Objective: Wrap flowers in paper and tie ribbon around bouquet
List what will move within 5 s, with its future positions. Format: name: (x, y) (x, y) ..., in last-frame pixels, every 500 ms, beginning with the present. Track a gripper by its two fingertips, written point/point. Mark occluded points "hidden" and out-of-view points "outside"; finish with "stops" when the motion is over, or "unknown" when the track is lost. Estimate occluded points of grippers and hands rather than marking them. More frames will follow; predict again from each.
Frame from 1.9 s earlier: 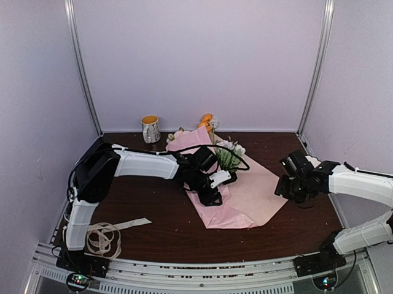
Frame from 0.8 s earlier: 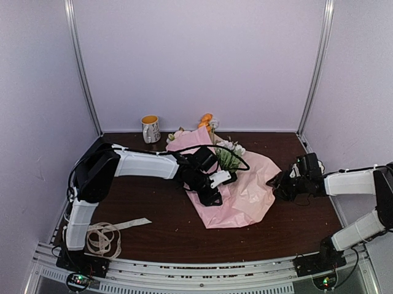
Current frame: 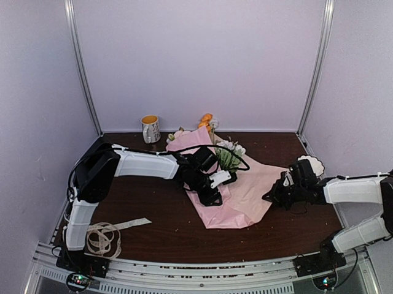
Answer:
pink wrapping paper: (224, 181) (205, 173) (203, 173) (201, 172) (200, 172) (199, 171) stops
bunch of artificial flowers: (209, 154) (208, 154) (206, 153) (204, 153) stops
robot's left gripper: (217, 196)/(221, 205) (211, 196)/(216, 204) (212, 199)/(216, 206) (209, 195)/(214, 202) (184, 170)/(191, 174) (190, 177)/(198, 182) (189, 179)/(196, 182) (176, 158)/(185, 161) (193, 147)/(201, 152) (199, 155)/(203, 158) (197, 155)/(197, 155)
robot's right gripper: (262, 198)/(263, 199) (229, 174)/(229, 174) (220, 184)/(221, 184) (213, 191)/(214, 192) (215, 194)/(216, 194) (197, 171)/(198, 171) (191, 185)/(192, 185) (191, 193)/(194, 192) stops

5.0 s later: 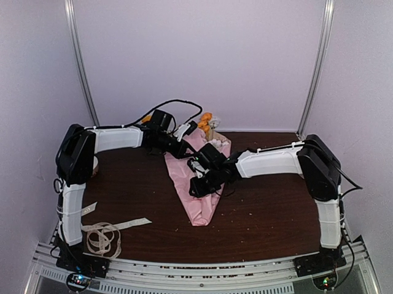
robot's left gripper: (196, 154)/(196, 154) (187, 157)/(187, 157) (184, 156)/(184, 156) (182, 154)/(182, 154) (181, 160)/(181, 160) (170, 151)/(178, 152) (186, 168)/(186, 168) (181, 175)/(181, 175) (180, 177)/(180, 177) stops
robot's right gripper: (191, 193)/(197, 192) (192, 185)/(204, 182) (204, 208)/(218, 202) (202, 202)/(203, 202) (190, 219)/(190, 218) (190, 219)/(190, 218) (190, 219)/(190, 218) (185, 220)/(191, 209) (178, 206)/(182, 203) (188, 232)/(193, 227) (198, 213)/(212, 216)

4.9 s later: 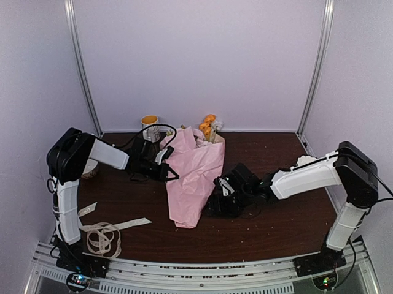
pink wrapping paper: (192, 173) (191, 173) (194, 179) (196, 183) (196, 183) (196, 183) (196, 182) stops
robot's left gripper: (178, 177)/(178, 177) (177, 180)/(177, 180) (180, 188)/(180, 188) (182, 193)/(183, 193) (182, 193)/(182, 193) (182, 193)/(182, 193) (182, 190)/(182, 190) (181, 188)/(181, 188) (181, 188)/(181, 188) (181, 183)/(185, 184) (195, 149)/(198, 153)
robot's right gripper: (201, 213)/(216, 215) (195, 213)/(195, 213) (210, 221)/(211, 221) (220, 234)/(227, 234) (217, 156)/(228, 156) (218, 162)/(227, 161) (221, 157)/(221, 157) (224, 158)/(232, 158) (193, 210)/(199, 207) (192, 235)/(196, 230) (192, 235)/(196, 230)

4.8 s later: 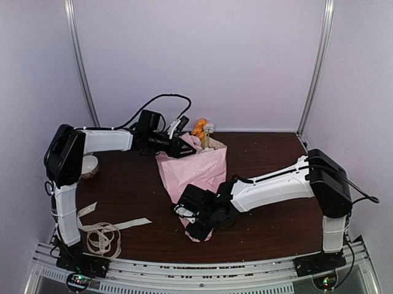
bunch of artificial flowers: (195, 159) (195, 159) (195, 159) (191, 157) (188, 156) stops
cream ribbon: (106, 233) (106, 233) (106, 233) (106, 233) (106, 233) (106, 233) (106, 233) (106, 233) (106, 233) (105, 233) (111, 209)
robot's left gripper: (192, 149)/(196, 153) (191, 163)/(194, 168) (196, 161)/(196, 161) (188, 164)/(188, 164) (186, 161)/(186, 161) (186, 162)/(186, 162) (185, 162)/(186, 163) (153, 147)/(162, 151) (133, 216)/(147, 224) (138, 222)/(138, 223) (125, 173)/(125, 173)
robot's right gripper: (192, 235)/(196, 230) (192, 235)/(196, 230) (193, 235)/(196, 231) (194, 234)/(197, 229) (205, 192)/(222, 189) (197, 198)/(213, 202) (201, 201)/(202, 201) stops

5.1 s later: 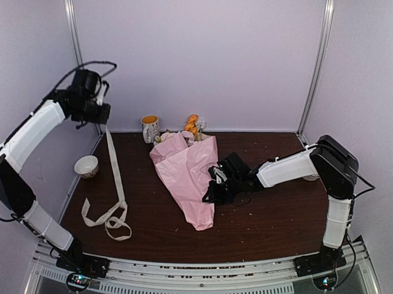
cream ribbon: (113, 200) (83, 107) (100, 126) (87, 122) (89, 133) (112, 175) (130, 221) (130, 222) (130, 221) (130, 221) (128, 216)
robot's left gripper: (105, 117)/(106, 117) (48, 26)/(48, 26) (100, 73)/(101, 73) (36, 4)/(36, 4) (46, 1)/(46, 1) (157, 115)/(157, 127) (119, 158)/(127, 161) (106, 178)/(114, 180) (100, 174)/(108, 176) (107, 180)/(107, 180) (97, 144)/(97, 144)

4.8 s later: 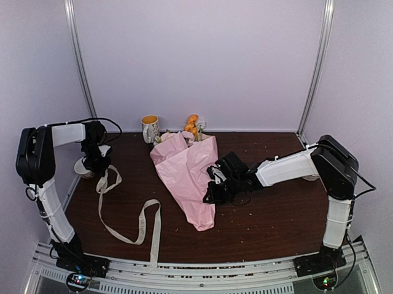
cream ribbon: (130, 221) (123, 205) (122, 199) (128, 204) (129, 206) (140, 209) (156, 214) (174, 221) (177, 222) stops
robot's left gripper: (104, 175)/(104, 175) (53, 52)/(53, 52) (98, 100)/(99, 100) (92, 128)/(108, 137) (151, 202)/(164, 213) (168, 213)/(168, 213) (191, 223)/(191, 223) (225, 209)/(215, 234) (171, 179)/(180, 180) (160, 184)/(175, 182) (164, 183)/(173, 181)

